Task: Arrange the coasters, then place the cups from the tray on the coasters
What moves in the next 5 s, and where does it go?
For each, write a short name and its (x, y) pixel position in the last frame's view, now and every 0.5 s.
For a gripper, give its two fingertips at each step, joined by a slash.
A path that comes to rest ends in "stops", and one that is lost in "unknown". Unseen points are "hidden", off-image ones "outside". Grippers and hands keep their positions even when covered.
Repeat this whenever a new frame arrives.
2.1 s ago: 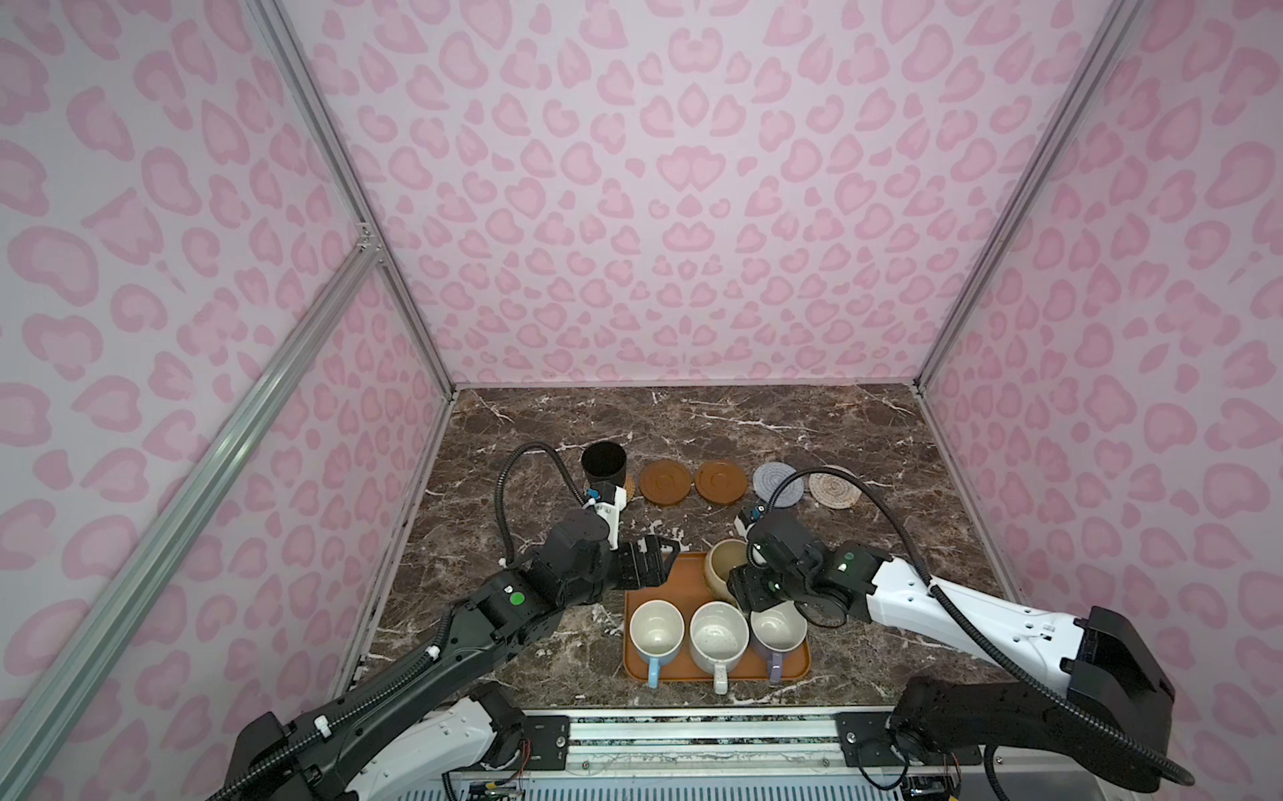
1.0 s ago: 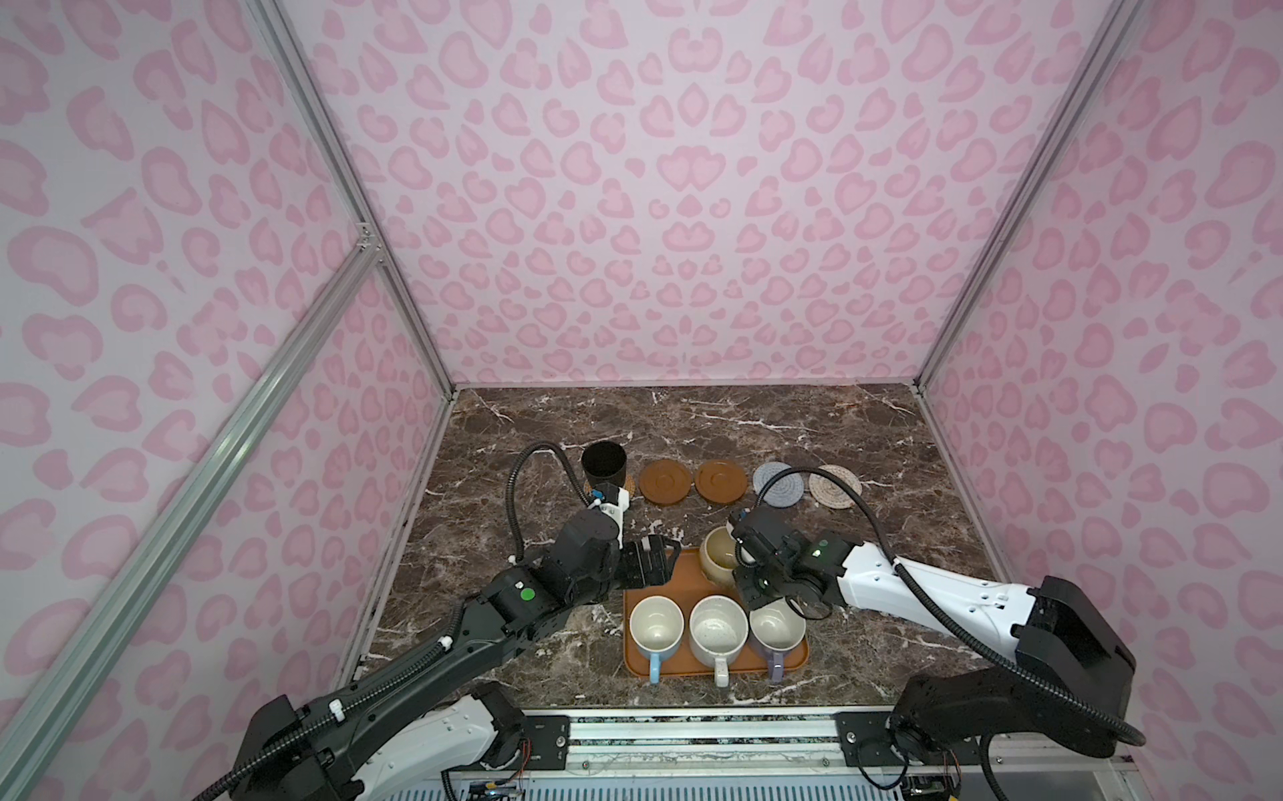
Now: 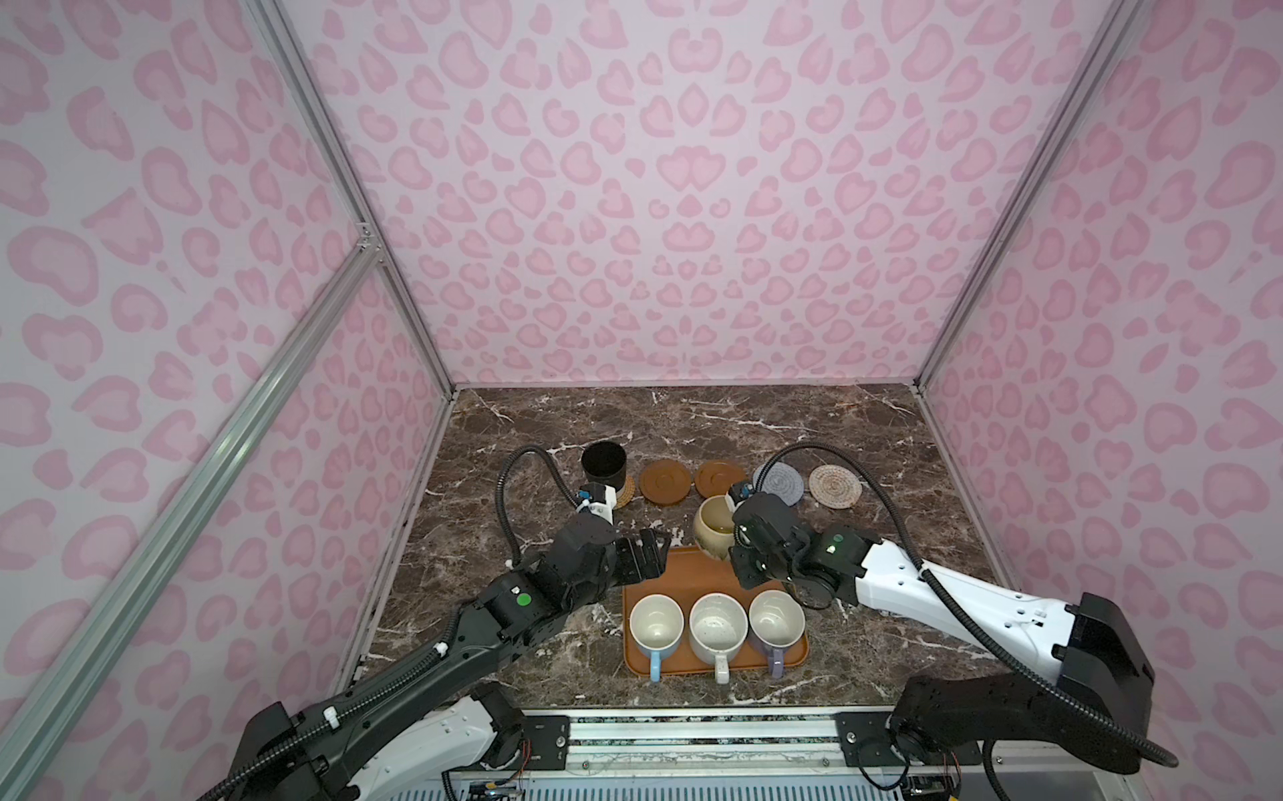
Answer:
beige mug: (718, 527) (688, 488) (669, 474) stops
robot's left gripper: (624, 545)/(669, 537) (614, 530)/(659, 521) (600, 522)/(644, 510) (603, 522)/(647, 508) (603, 524)/(646, 511) (604, 525)/(647, 512) (603, 526)/(646, 512) (609, 537)/(655, 528) (618, 594)/(670, 600) (626, 643)/(679, 662) (630, 646)/(664, 656)
robot's right gripper: (736, 552)/(742, 550) (701, 510)/(708, 508) (675, 489)/(681, 488) (675, 483)/(682, 482) (667, 485)/(674, 484) (665, 494)/(675, 493) (652, 498)/(683, 494) (663, 505)/(713, 498) (705, 531)/(754, 521) (734, 547)/(783, 536) (744, 551)/(792, 541)

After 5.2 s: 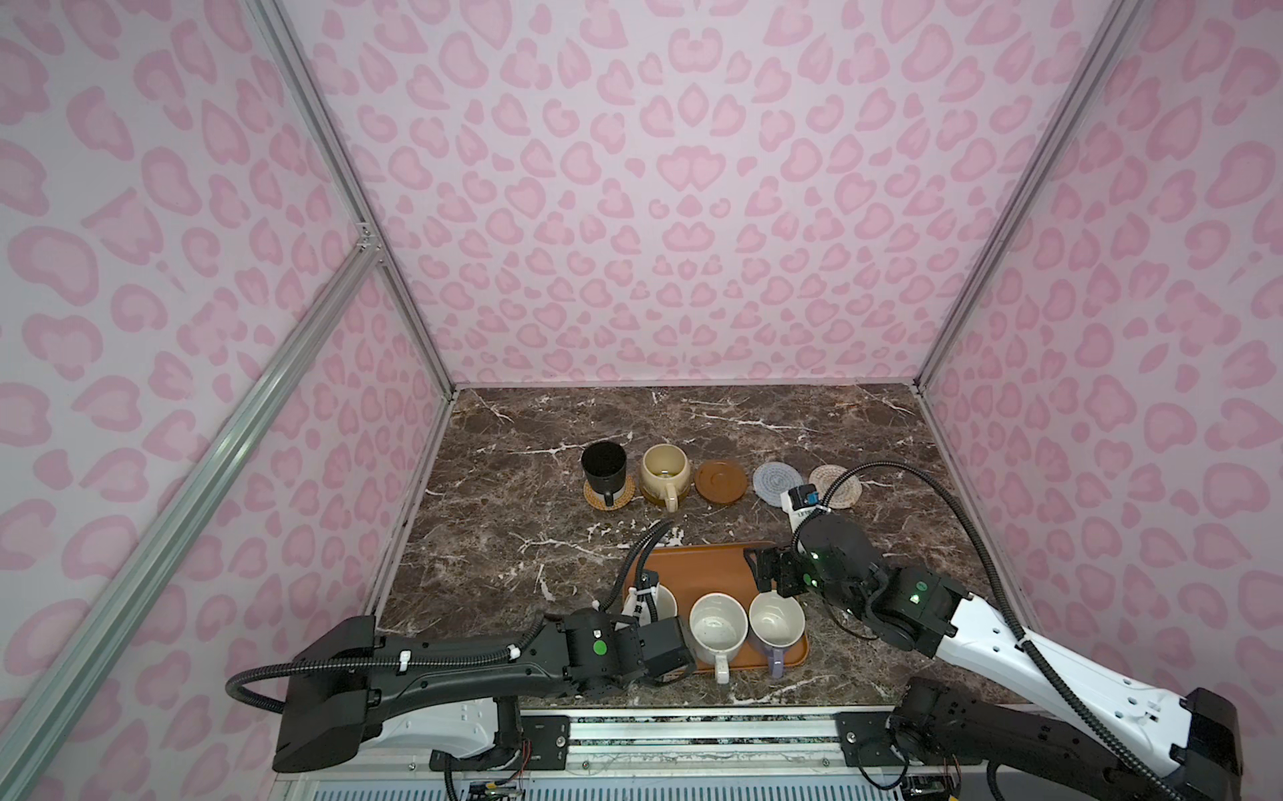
light blue mug: (652, 617) (647, 606) (647, 594) (657, 554) (685, 497) hidden hidden hidden hidden hidden (724, 467)
robot's left gripper: (632, 641)/(657, 648) (636, 636)/(647, 638) (635, 632)/(643, 633) (649, 588)/(657, 590) (671, 532)/(679, 533) (714, 488)/(721, 489) (723, 482)/(730, 482) (722, 485)/(728, 485) (720, 485)/(727, 485) (707, 490)/(732, 492) (694, 480)/(746, 481)
robot's right gripper: (745, 553)/(793, 543) (738, 556)/(784, 546) (734, 557)/(778, 547) (717, 565)/(755, 551) (747, 523)/(788, 521) (771, 506)/(810, 512) (778, 511)/(816, 519) stops

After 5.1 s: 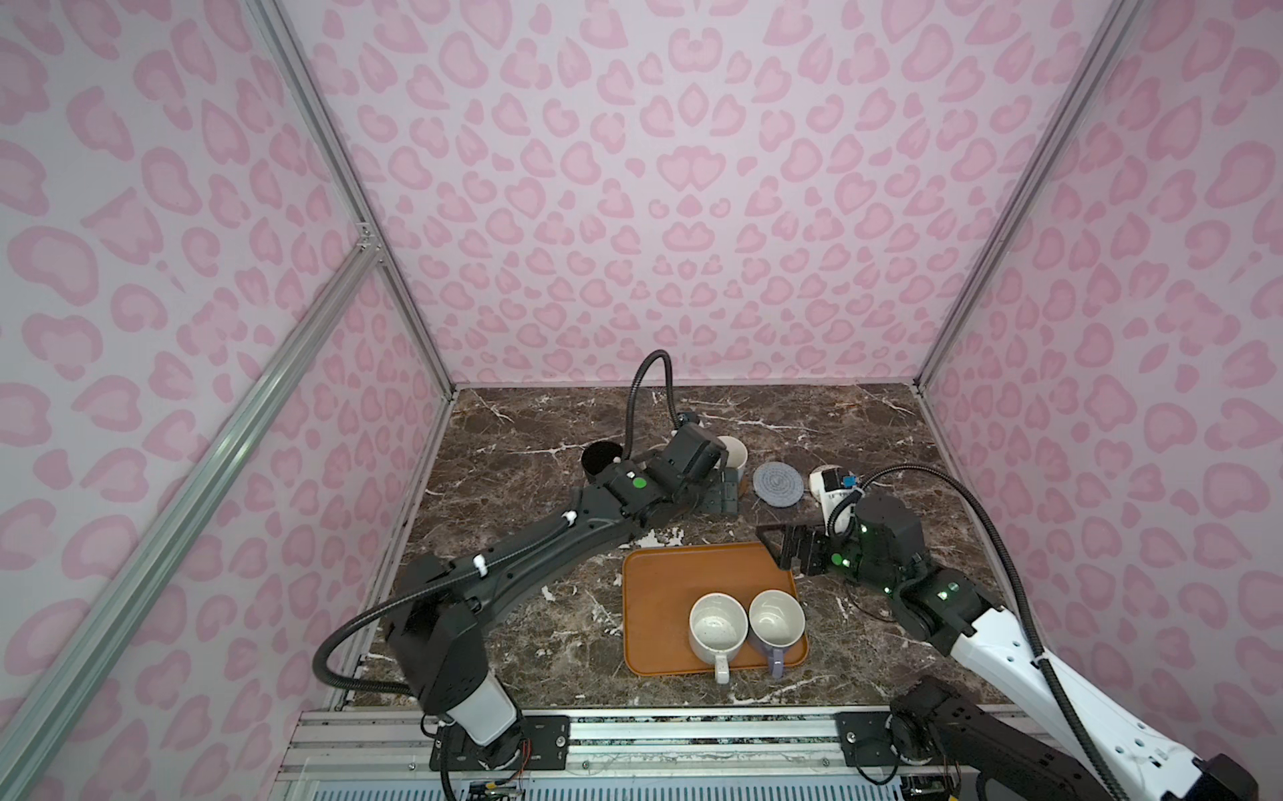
white mug: (718, 629) (718, 629) (718, 629) (716, 626) (710, 619) (704, 613) (704, 581) (745, 522) (796, 485) (797, 466) (788, 465)
robot's left gripper: (680, 485)/(733, 486) (625, 542)/(677, 541) (614, 579)/(663, 578) (610, 586)/(660, 584) (611, 595)/(659, 591) (609, 595)/(657, 590) (615, 582)/(659, 578) (629, 549)/(673, 548) (660, 518)/(705, 514) (682, 491)/(729, 487) (693, 495)/(740, 491)
robot's right gripper: (758, 530)/(797, 527) (728, 618)/(767, 597) (717, 663)/(748, 644) (709, 674)/(735, 659) (712, 657)/(729, 649) (715, 650)/(723, 646) (714, 614)/(722, 610) (756, 557)/(764, 555) (801, 518)/(809, 517) (793, 491)/(800, 492) (785, 488)/(792, 488)

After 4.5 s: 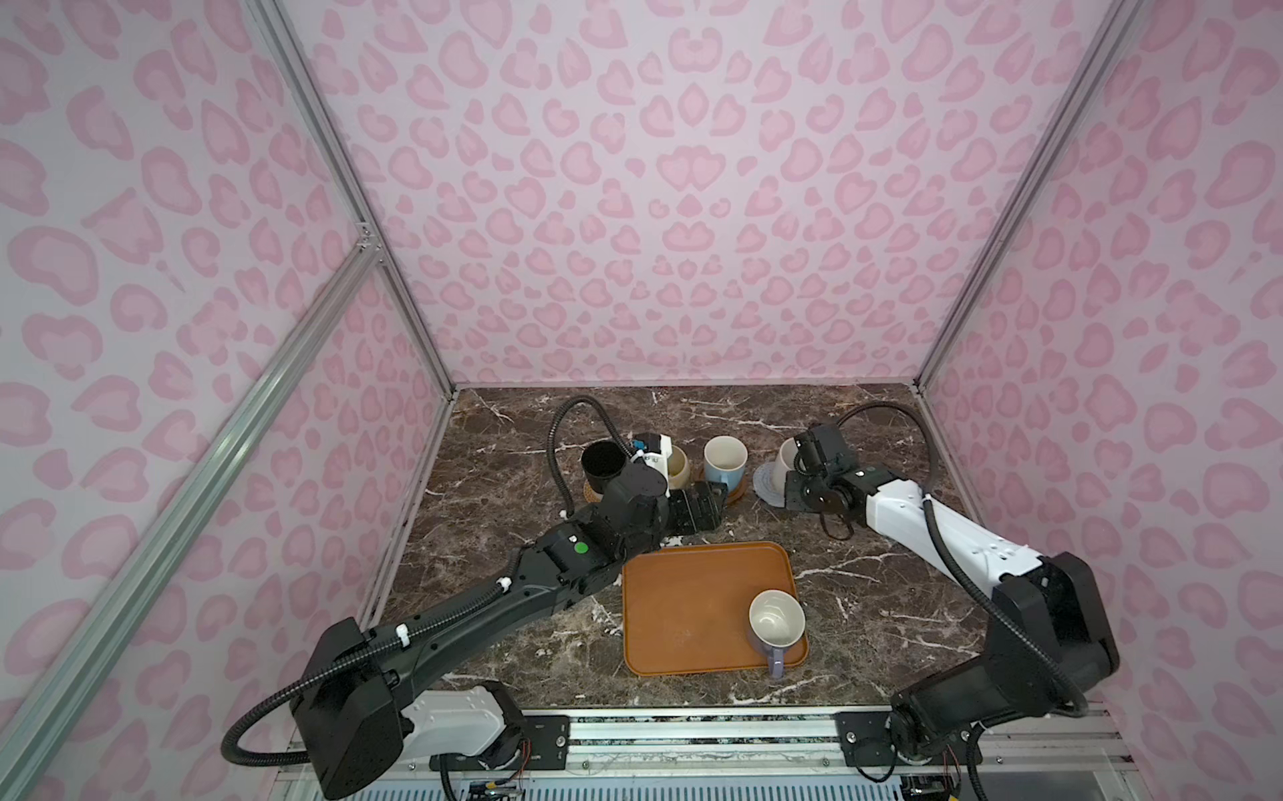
purple mug: (776, 625) (776, 625) (776, 625) (776, 625) (776, 625) (776, 625) (776, 625) (776, 625) (772, 620) (769, 612) (774, 593)
robot's left gripper: (680, 494)/(727, 489) (693, 494)/(740, 491) (688, 488)/(735, 484) (677, 491)/(725, 488) (676, 494)/(723, 490) (676, 501)/(723, 498) (668, 529)/(714, 531) (661, 553)/(706, 556) (658, 572)/(702, 575) (664, 577)/(708, 580) (673, 566)/(715, 569)
robot's right gripper: (796, 492)/(803, 493) (785, 487)/(792, 487) (781, 487)/(788, 487) (778, 480)/(785, 480) (771, 489)/(792, 490) (769, 491)/(820, 491) (779, 574)/(831, 567) (767, 656)/(816, 635) (762, 657)/(795, 645) (772, 646)/(786, 642) (778, 630)/(784, 628)

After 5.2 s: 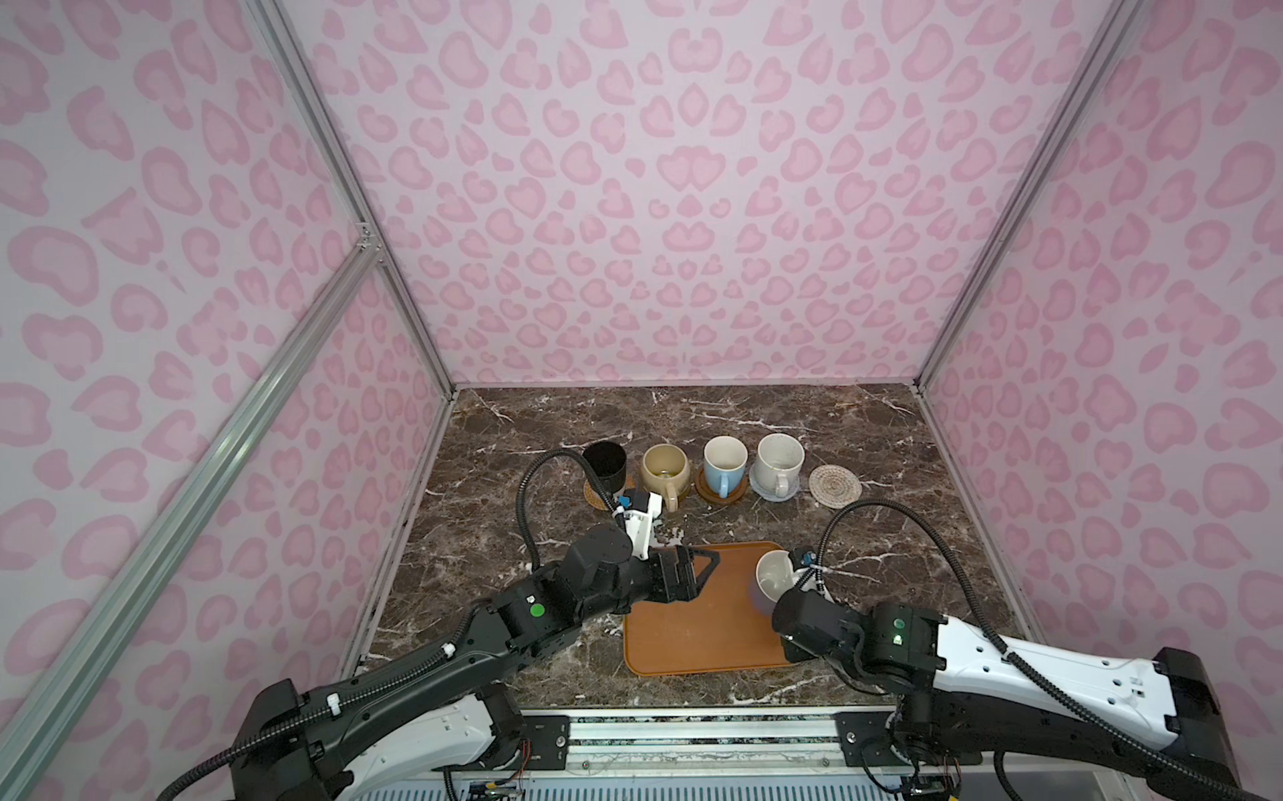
purple mug: (778, 583) (814, 542) (850, 501) (849, 473) stops
robot's left gripper: (678, 557)/(719, 559) (703, 532)/(746, 536) (720, 515)/(764, 518) (728, 518)/(771, 520) (728, 518)/(771, 519) (720, 516)/(764, 517) (711, 516)/(755, 517) (667, 499)/(714, 499) (552, 495)/(610, 489) (487, 508)/(544, 492) (462, 513)/(515, 493)
robot's right gripper: (785, 616)/(792, 615) (815, 571)/(821, 571) (846, 527)/(853, 528) (840, 486)/(846, 487) (839, 491)/(845, 492) (834, 487)/(843, 489) (837, 493)/(852, 495) (828, 481)/(875, 489) (849, 483)/(897, 494) (872, 497)/(920, 506) (878, 496)/(922, 507)

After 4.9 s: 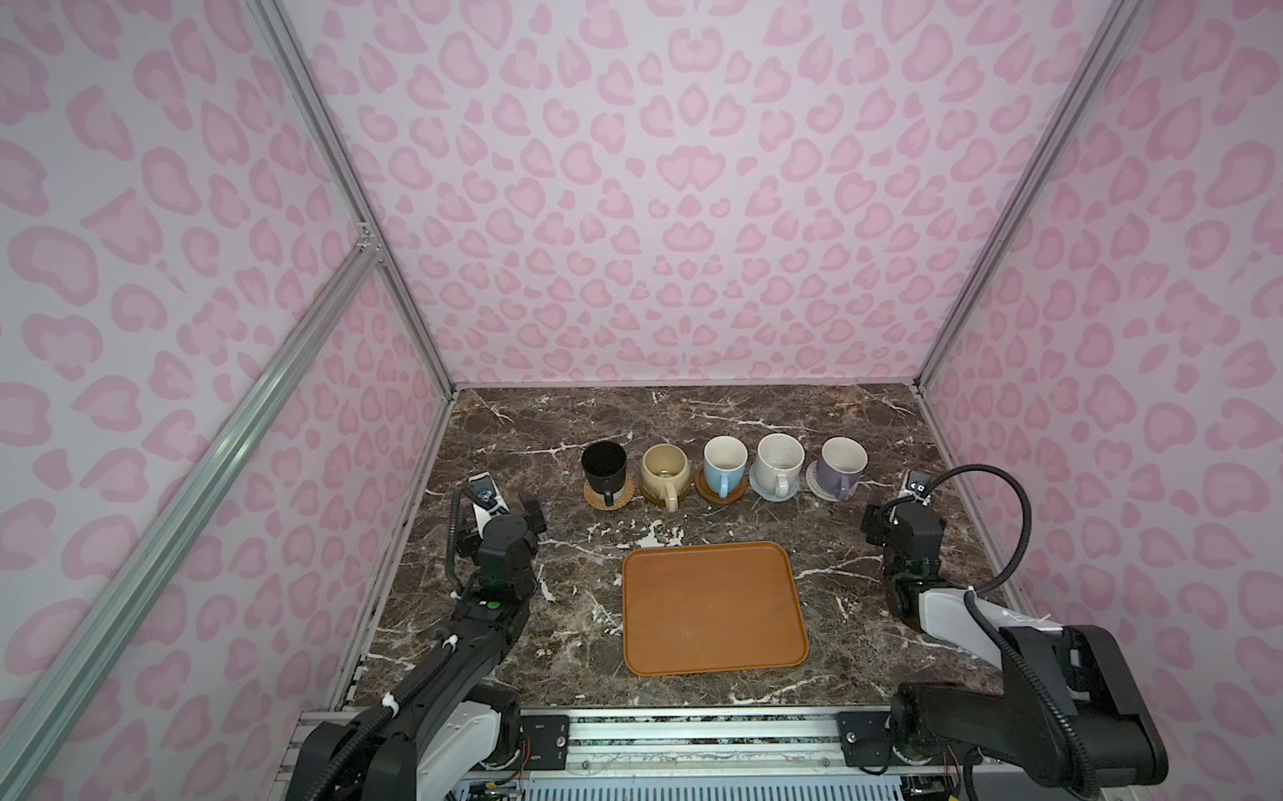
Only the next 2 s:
robot's left gripper: (464, 510)/(518, 491) (461, 514)/(511, 495) (478, 499)/(527, 487) (491, 494)/(539, 488) (492, 492)/(540, 487)
robot's right gripper: (878, 500)/(923, 510) (868, 492)/(911, 501) (857, 484)/(903, 493) stops

